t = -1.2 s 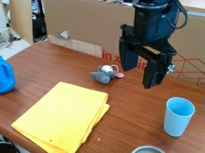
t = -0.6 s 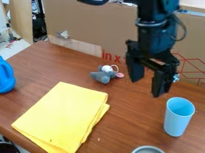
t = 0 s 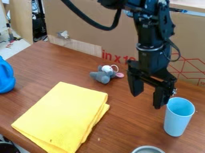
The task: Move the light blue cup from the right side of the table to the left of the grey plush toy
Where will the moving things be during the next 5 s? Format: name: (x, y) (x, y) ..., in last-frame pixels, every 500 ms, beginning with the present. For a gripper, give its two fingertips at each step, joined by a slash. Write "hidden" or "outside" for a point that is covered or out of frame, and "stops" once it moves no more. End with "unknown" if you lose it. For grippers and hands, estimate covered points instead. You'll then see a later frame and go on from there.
light blue cup: (178, 117) (178, 117) (178, 117) (178, 117) (176, 117) (168, 118) (163, 86) (136, 37) (105, 31) (82, 38) (79, 47)
black robot gripper: (137, 95)/(159, 108) (142, 98)/(165, 109) (147, 99)/(170, 110) (152, 100)/(176, 109) (153, 105)/(171, 111) (152, 110)/(160, 112) (147, 78)/(154, 78) (121, 31)/(127, 28) (93, 25)/(99, 22) (71, 32)/(77, 29) (69, 41)/(75, 39)

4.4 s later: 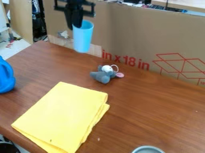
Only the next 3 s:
light blue cup: (83, 36) (80, 45) (77, 54) (78, 60) (78, 62) stops
black robot gripper: (72, 30)/(78, 27) (70, 39)/(75, 37) (67, 48)/(73, 47) (68, 55)/(74, 53) (68, 52)/(77, 51) (68, 37)/(85, 40) (83, 51)/(103, 57)

